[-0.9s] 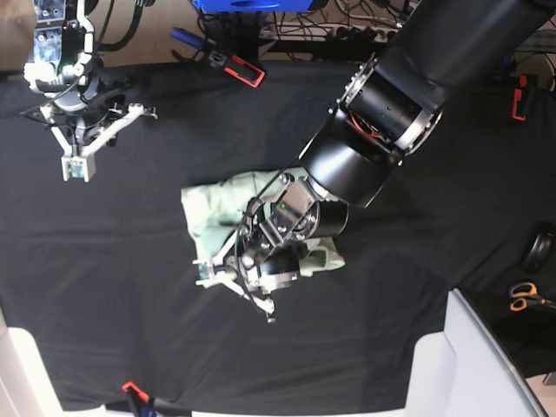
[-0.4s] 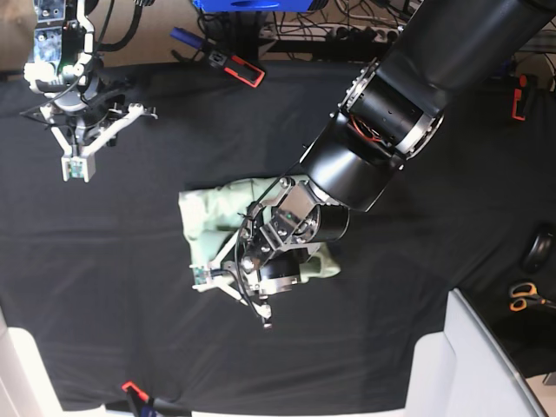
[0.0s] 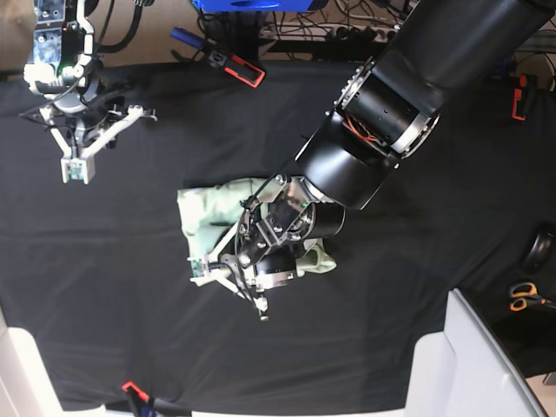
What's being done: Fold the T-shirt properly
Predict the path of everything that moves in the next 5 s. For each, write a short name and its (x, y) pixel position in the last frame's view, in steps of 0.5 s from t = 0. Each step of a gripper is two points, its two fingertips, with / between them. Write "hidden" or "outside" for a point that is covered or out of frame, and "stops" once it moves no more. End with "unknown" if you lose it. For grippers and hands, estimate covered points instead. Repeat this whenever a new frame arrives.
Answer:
robot's left gripper: (254, 263)/(253, 258) (243, 261)/(244, 253) (258, 311)/(255, 278) (269, 326)/(268, 326) (354, 233)/(354, 233) (321, 229)/(321, 229) (339, 248)/(339, 248) (352, 224)/(352, 224) (319, 230)/(319, 230) (320, 213)/(320, 213) (337, 206)/(337, 206)
robot's right gripper: (113, 139)/(112, 139) (114, 139)/(113, 139) (114, 145)/(113, 145) (119, 147)/(117, 147) (188, 173)/(187, 173) (203, 192)/(202, 192) (202, 215)/(201, 216) (189, 218)/(188, 218) (205, 210)/(204, 210) (208, 206)/(208, 206) (170, 195)/(170, 195)

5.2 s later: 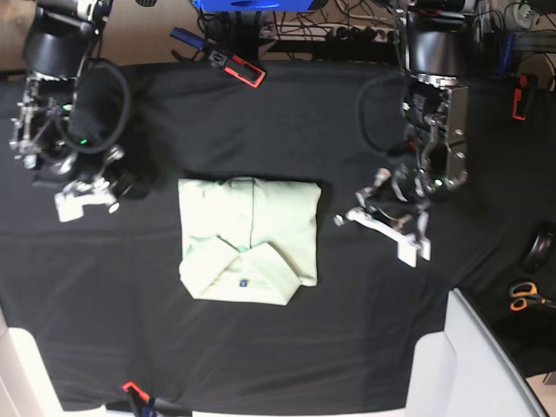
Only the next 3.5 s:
robot's left gripper: (353, 220)/(353, 220) (325, 225)/(325, 225) (307, 199)/(306, 199) (329, 197)/(329, 197) (450, 213)/(449, 213) (403, 98)/(403, 97) outside outside
robot's right gripper: (150, 192)/(150, 191) (206, 211)/(205, 210) (215, 198)/(215, 198) (186, 188)/(186, 188) (152, 220)/(151, 220) (126, 103)/(126, 103) outside outside

